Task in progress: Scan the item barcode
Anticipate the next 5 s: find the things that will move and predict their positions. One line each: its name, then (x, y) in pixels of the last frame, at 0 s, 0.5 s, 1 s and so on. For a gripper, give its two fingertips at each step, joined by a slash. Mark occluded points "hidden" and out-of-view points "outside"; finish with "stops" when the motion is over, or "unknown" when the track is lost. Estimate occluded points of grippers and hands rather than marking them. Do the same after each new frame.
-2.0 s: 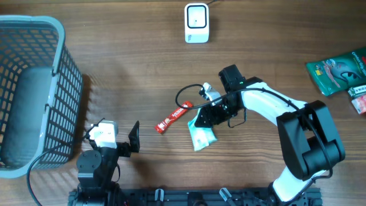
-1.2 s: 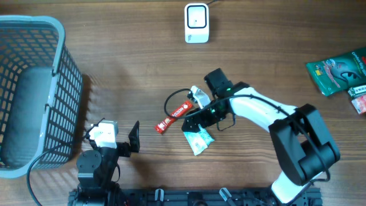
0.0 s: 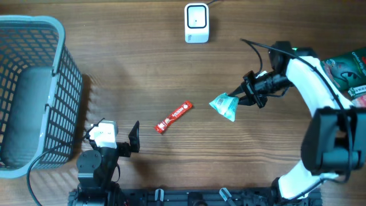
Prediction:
light teal packet: (225, 106) (257, 75) (240, 2) (231, 2) (222, 1) (213, 1) (316, 35) (356, 54) (353, 51) stops
red Nescafe stick sachet: (174, 117) (174, 117) (174, 117) (174, 117) (174, 117) (174, 117) (174, 117) (174, 117) (174, 117) (174, 117) (184, 128)
robot's right gripper: (228, 98)/(230, 102) (270, 58)/(274, 61) outside outside outside outside (350, 31)/(354, 30) (355, 21)/outside (181, 73)/(205, 60) (172, 100)/(190, 109) (173, 112)/(185, 121)

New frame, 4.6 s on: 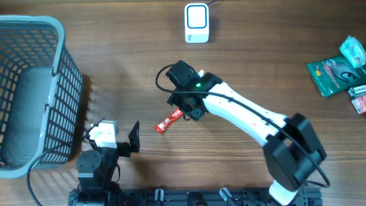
red Nescafe stick sachet: (174, 117) (186, 130) (199, 144) (202, 130) (202, 109) (203, 88) (214, 68) (226, 49) (217, 35) (209, 21) (273, 58)
robot's right gripper: (174, 102)/(189, 112) (175, 114)/(183, 120) (207, 141)/(207, 142) (188, 140)/(188, 140) (179, 113)/(179, 113) (207, 85)/(207, 85) (247, 65)/(247, 65) (228, 44)/(228, 44) (225, 20)/(225, 20) (216, 19)/(216, 20) (288, 63)/(288, 63)

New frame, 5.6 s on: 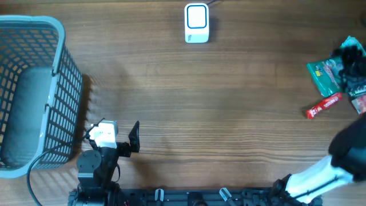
robot's left gripper: (107, 119)/(136, 122) (107, 119)/(136, 122) (107, 119)/(136, 122) (107, 119)/(136, 122) (107, 119)/(136, 122) (107, 119)/(136, 122) (107, 119)/(136, 122) (107, 119)/(136, 122) (107, 118)/(136, 122) (99, 110)/(127, 108) (97, 109)/(127, 109)
robot's right gripper: (333, 56)/(340, 82) (296, 23)/(318, 35) (300, 26)/(311, 53) (327, 78)/(362, 94) (289, 98)/(321, 100) (276, 102)/(305, 106) (270, 104)/(302, 105) stops

